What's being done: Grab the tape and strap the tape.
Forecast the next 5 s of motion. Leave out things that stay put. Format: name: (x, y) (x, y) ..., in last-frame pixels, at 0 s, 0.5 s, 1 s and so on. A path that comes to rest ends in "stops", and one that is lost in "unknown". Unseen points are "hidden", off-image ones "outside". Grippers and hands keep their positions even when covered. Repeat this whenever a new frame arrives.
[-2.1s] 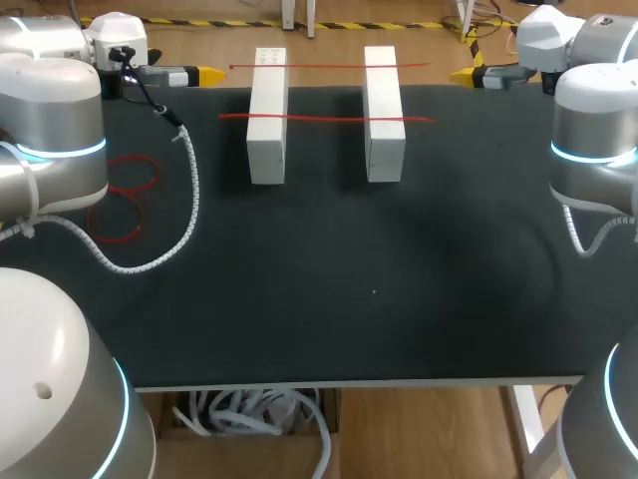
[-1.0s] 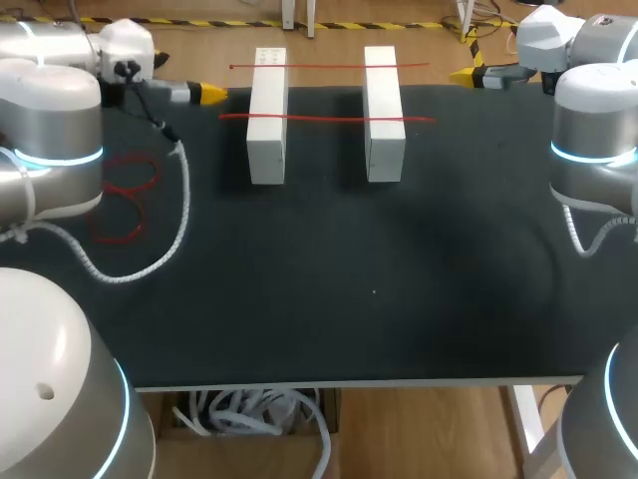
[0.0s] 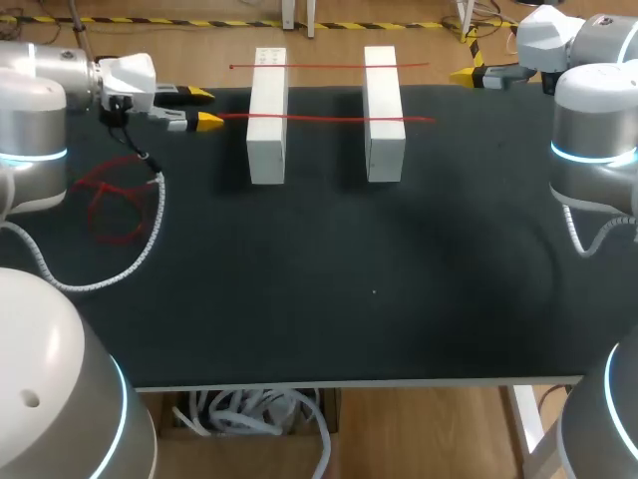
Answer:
red zip tie: (327, 119) (327, 119) (327, 119) (327, 119) (327, 119) (327, 119) (327, 119) (327, 119) (328, 112) (329, 102) (330, 91)
robot's left gripper: (210, 108) (210, 114) (206, 118) (214, 119) (218, 114) (218, 113) (220, 112) (219, 116) (221, 117) (221, 115) (226, 82)

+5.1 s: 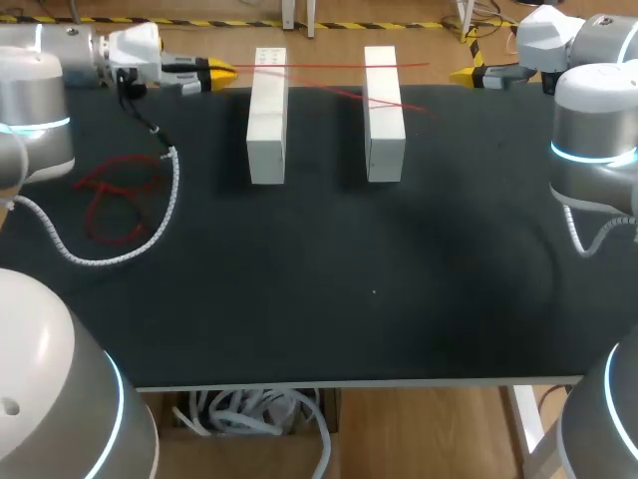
red zip tie: (330, 89) (346, 59) (363, 29) (369, 29) (375, 23) (394, 9) (408, 21) (420, 24) (424, 31) stops
robot's left gripper: (228, 73) (243, 36) (266, 18) (276, 9) (278, 11) outside (316, 3) (327, 17) stops
robot's right gripper: (483, 53) (483, 53) (483, 53) (483, 53) (483, 53) (483, 53) (483, 53) (483, 53) (483, 53) (479, 52) (485, 68)

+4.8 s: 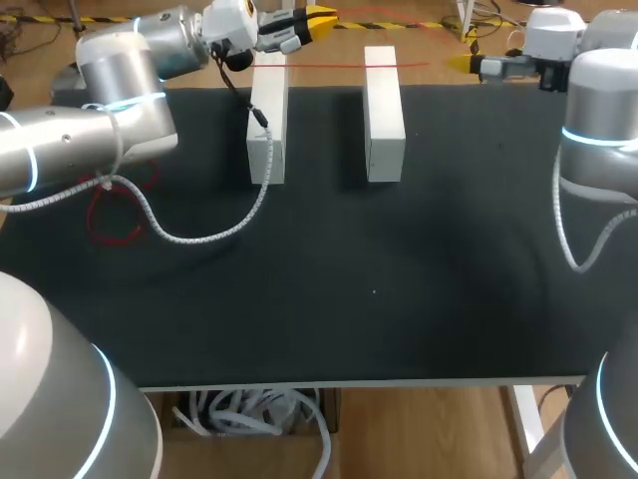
robot's right gripper: (478, 57) (485, 79) (491, 100) (487, 95) (491, 85) (492, 81) (492, 67) (490, 67) (494, 81) (499, 82) (504, 83)

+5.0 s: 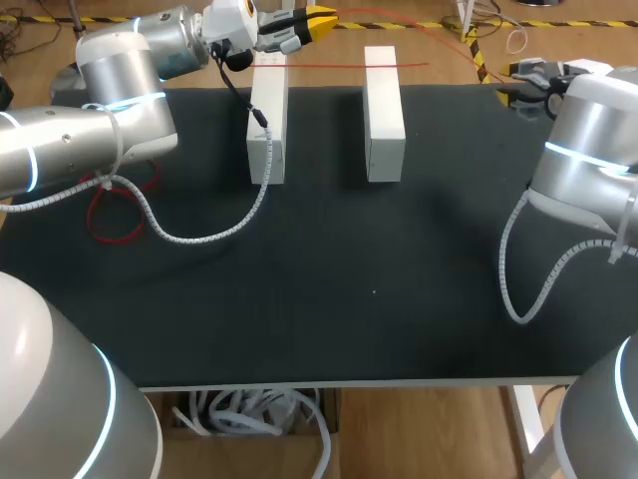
red zip tie: (423, 29) (423, 29) (423, 31) (422, 36) (417, 53) (412, 71) (414, 92) (418, 101) (420, 103) (423, 104) (427, 107)
robot's left gripper: (329, 16) (329, 16) (329, 16) (329, 16) (331, 20) (340, 14) (359, 10) (377, 16) (385, 4) (403, 8) (409, 17)
robot's right gripper: (504, 83) (503, 84) (501, 83) (501, 83) (500, 84) (501, 85) (500, 83) (500, 80) (497, 77) (495, 76) (494, 72)

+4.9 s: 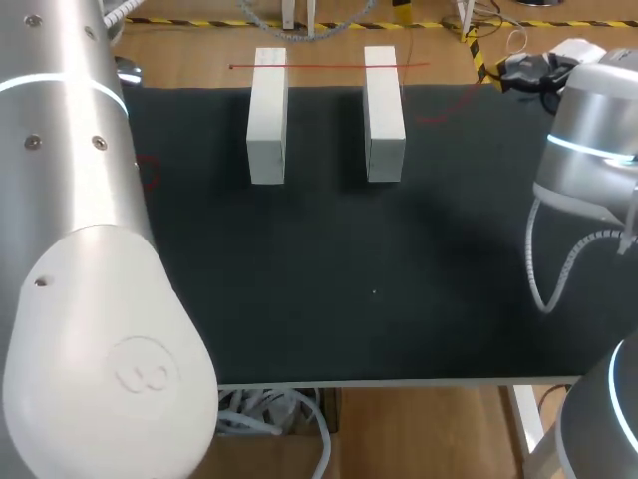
red zip tie: (426, 107) (430, 108) (438, 108) (445, 107) (451, 107) (458, 101) (463, 94) (464, 86) (465, 78) (466, 74) (464, 70)
robot's right gripper: (494, 73) (496, 70) (492, 63) (488, 66) (486, 64) (480, 49) (474, 40) (477, 29) (475, 23) (472, 17) (468, 15)

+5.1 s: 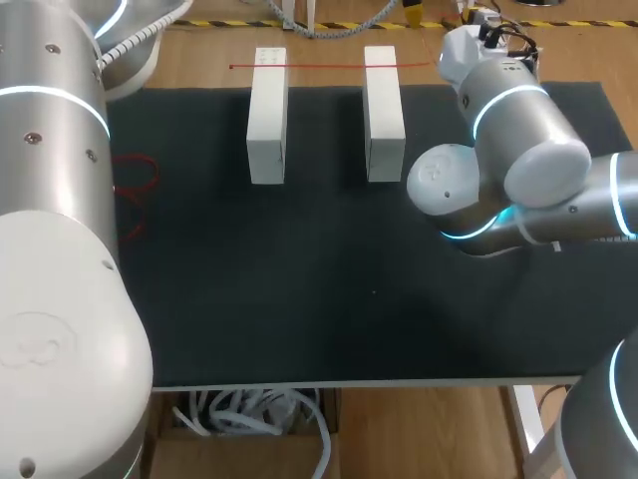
robot's right gripper: (468, 15) (458, 17) (456, 15) (456, 14) (455, 15) (456, 14) (458, 14) (457, 15) (453, 19) stops

